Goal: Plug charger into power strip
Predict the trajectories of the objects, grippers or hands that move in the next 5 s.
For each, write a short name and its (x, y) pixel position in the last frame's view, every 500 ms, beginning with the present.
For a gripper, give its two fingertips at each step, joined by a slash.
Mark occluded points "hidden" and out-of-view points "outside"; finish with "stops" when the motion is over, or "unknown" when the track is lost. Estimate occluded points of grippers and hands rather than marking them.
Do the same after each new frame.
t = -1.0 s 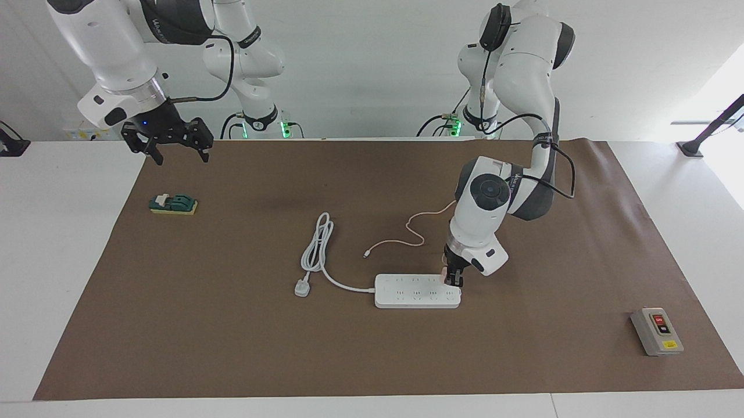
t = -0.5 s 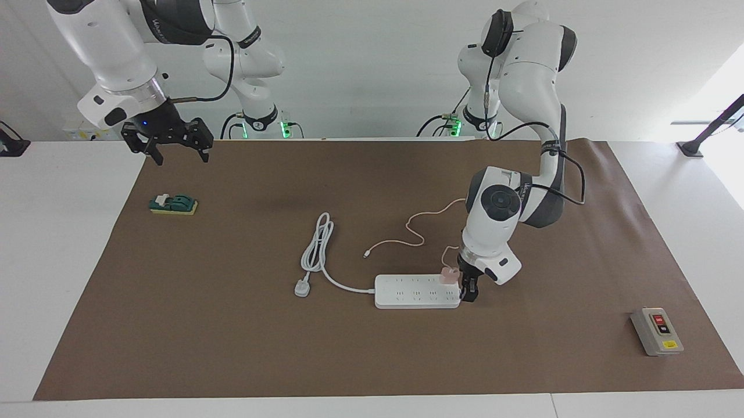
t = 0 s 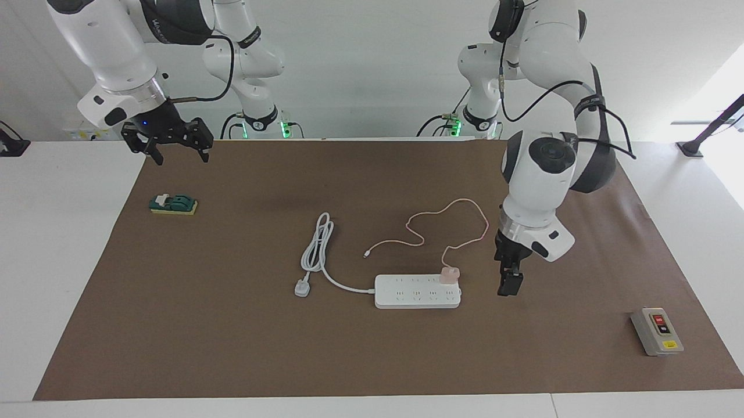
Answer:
robot's left gripper: (504, 293)/(500, 261) (563, 260)/(577, 232) (591, 229)/(613, 205) (572, 215)/(599, 194) (560, 195)/(595, 181) (544, 179)/(581, 173) (536, 168)/(574, 166) (538, 164)/(577, 164) (538, 164)/(577, 163) (534, 156)/(572, 156) (534, 156)/(572, 156)

